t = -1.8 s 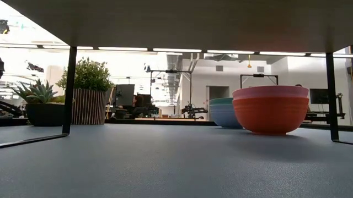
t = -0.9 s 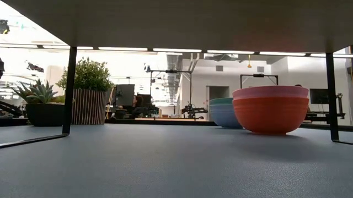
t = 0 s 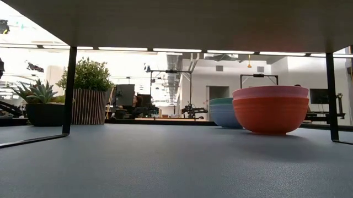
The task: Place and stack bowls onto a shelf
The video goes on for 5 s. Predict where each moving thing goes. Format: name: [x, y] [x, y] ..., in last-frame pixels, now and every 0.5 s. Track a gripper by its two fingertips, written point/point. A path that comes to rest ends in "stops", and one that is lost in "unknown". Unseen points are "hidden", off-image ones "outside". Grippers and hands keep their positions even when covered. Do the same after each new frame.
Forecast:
pink bowl: [270, 104] [270, 104] [270, 104] [270, 104] [267, 100] [263, 95] [258, 89] [243, 62] hidden hidden hidden
red bowl: [270, 115] [270, 115] [270, 115] [270, 115] [267, 112] [263, 106] [258, 100] [235, 106] [241, 112] [242, 111] [245, 113]
right gripper: outside outside outside [277, 89]/[287, 90] [275, 87]/[283, 88] [272, 84]/[278, 84] [269, 81]/[272, 81] outside outside outside outside

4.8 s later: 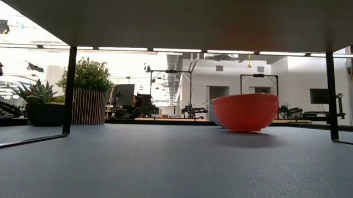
right gripper: outside outside outside outside outside outside [217, 74]/[225, 76] [212, 92]/[221, 95] [216, 105]/[219, 107] [217, 101]/[216, 103] outside

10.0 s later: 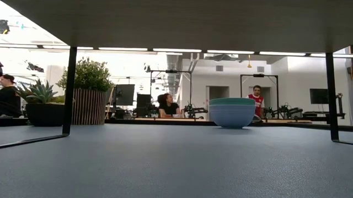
right gripper: outside outside outside outside outside outside [242, 77]/[244, 79] [237, 97]/[238, 99] [235, 101]/[236, 103] stops

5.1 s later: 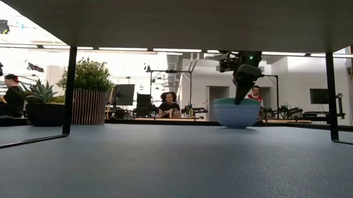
teal green bowl: [236, 109] [225, 84] hidden hidden hidden hidden hidden hidden hidden hidden hidden
right gripper: [237, 103]/[237, 105] [225, 75]/[226, 77] outside outside outside outside outside outside outside outside outside

